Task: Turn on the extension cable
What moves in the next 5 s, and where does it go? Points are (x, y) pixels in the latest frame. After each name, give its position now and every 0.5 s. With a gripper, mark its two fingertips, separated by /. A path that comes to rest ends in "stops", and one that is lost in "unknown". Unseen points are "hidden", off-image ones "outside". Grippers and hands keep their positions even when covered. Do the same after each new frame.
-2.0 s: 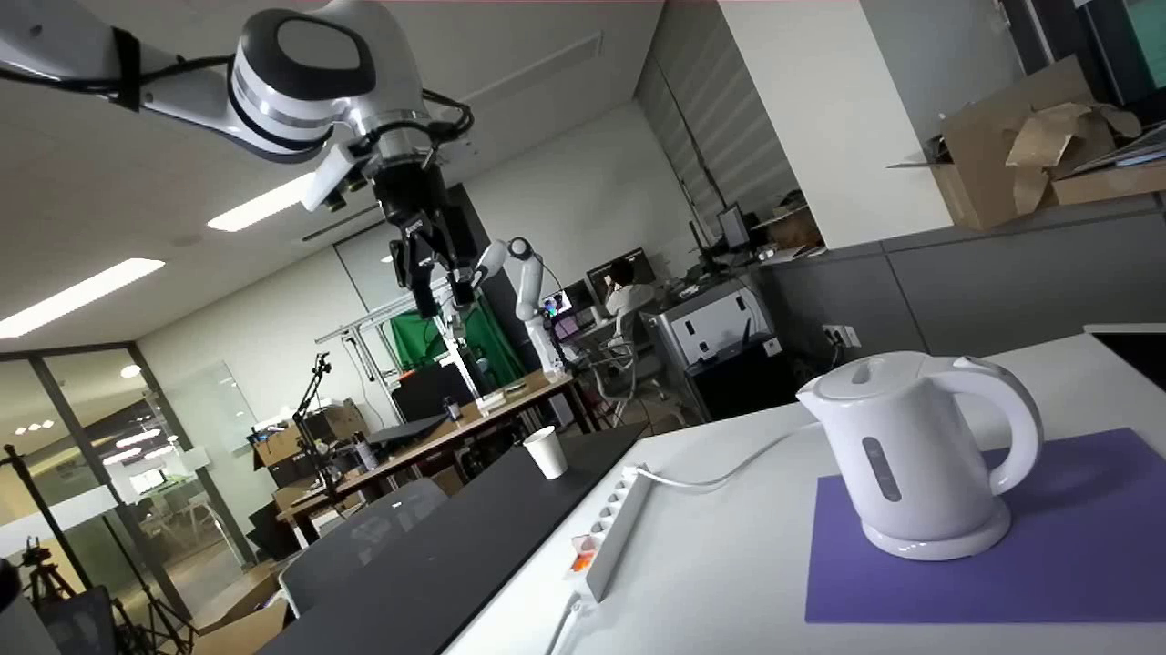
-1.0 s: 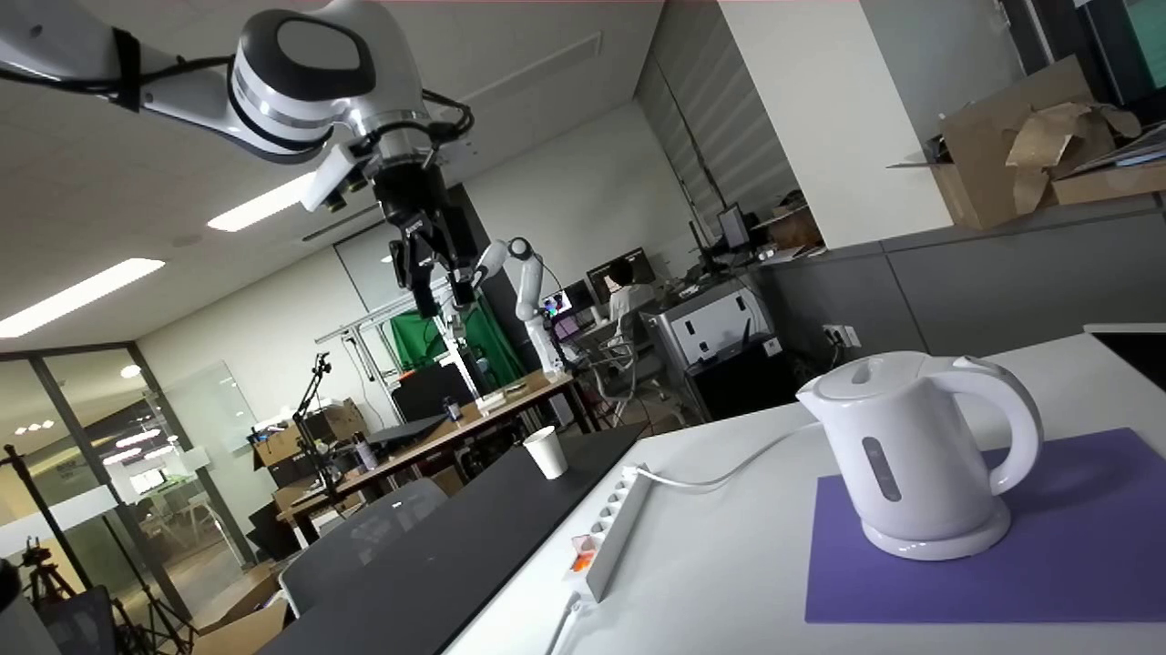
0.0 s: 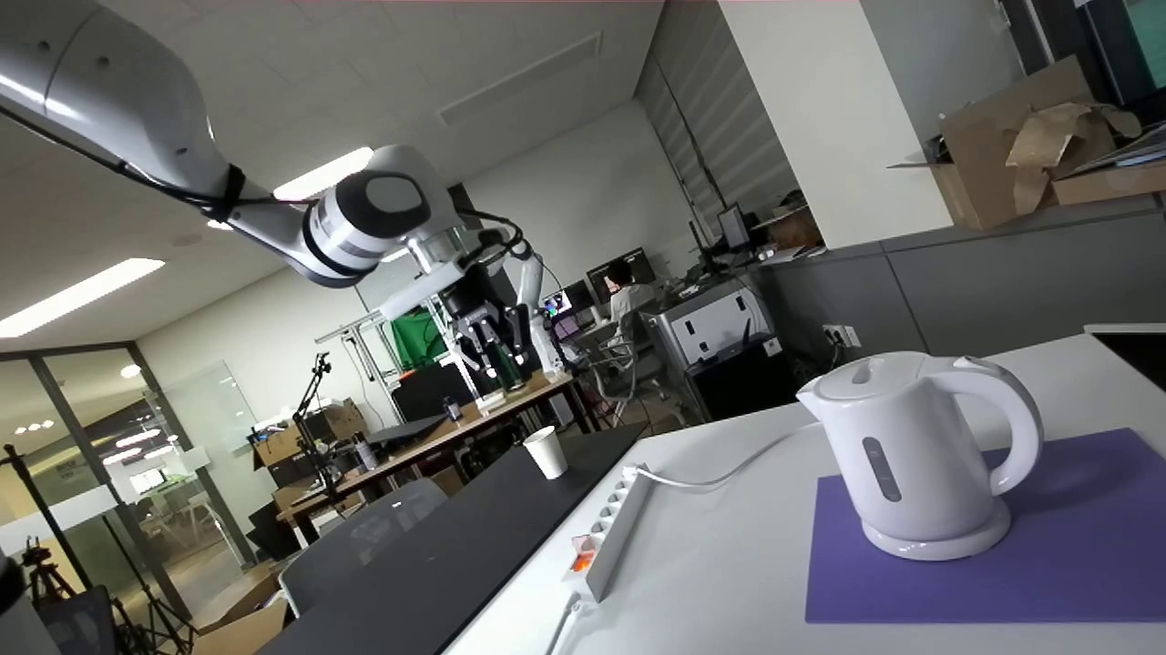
gripper: (528, 377)/(510, 385) (529, 402)/(528, 402) (529, 402)/(529, 402) (529, 404)/(529, 404) (535, 445)/(535, 445) (544, 485)/(544, 485) (558, 513)/(558, 513) (559, 525)/(558, 525) (558, 525)/(558, 525) (556, 542)/(556, 542) (567, 558)/(566, 558)

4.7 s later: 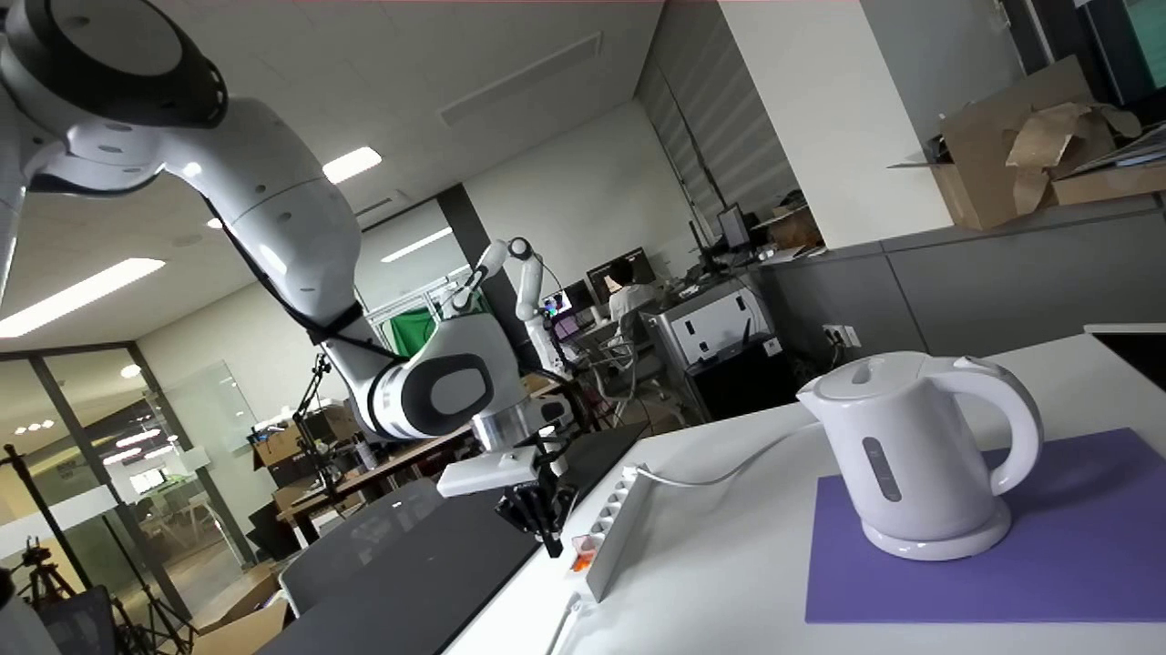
white power strip: (610, 533) (610, 533) (610, 533) (610, 533) (609, 533) (600, 535) (579, 541) (569, 545) stops
gripper: (558, 551)/(558, 551) (569, 558)/(569, 558) (575, 562)/(575, 562) (582, 563)/(581, 564) (581, 563)/(581, 564) (567, 566)/(567, 566) (546, 574)/(546, 574) (541, 578)/(541, 579) (541, 579)/(540, 579) (537, 557)/(537, 558) (539, 519)/(538, 519)

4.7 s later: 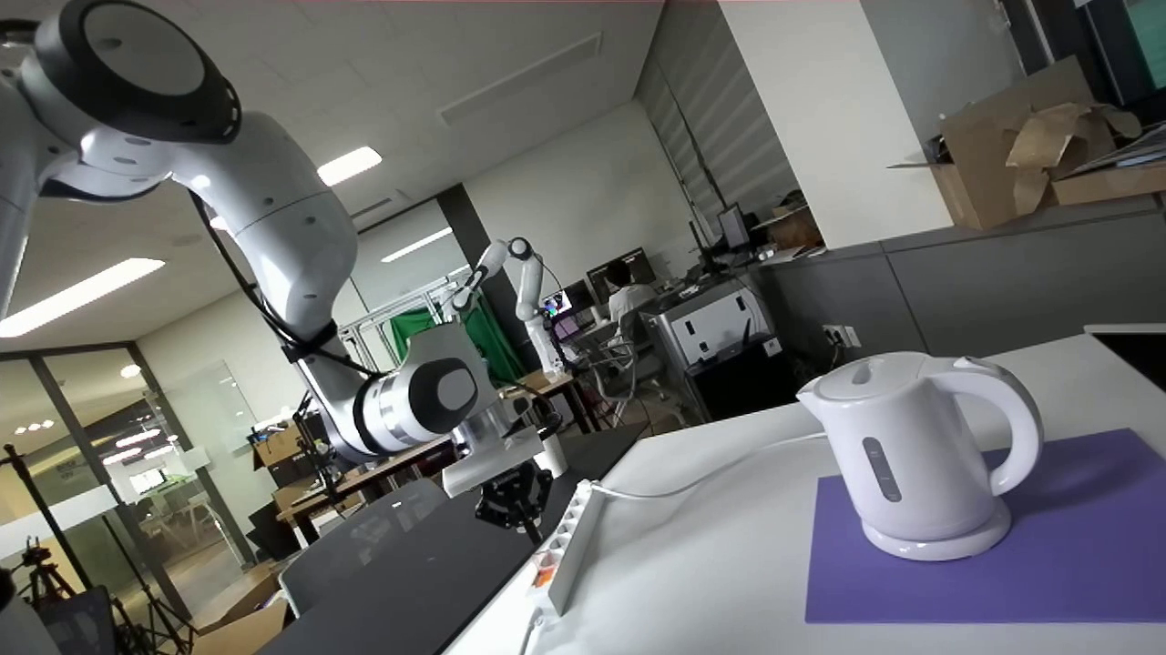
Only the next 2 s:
gripper: (538, 538)/(538, 538) (538, 511)/(533, 514) (554, 486)/(520, 498) (570, 466)/(517, 485) (568, 470)/(515, 489)

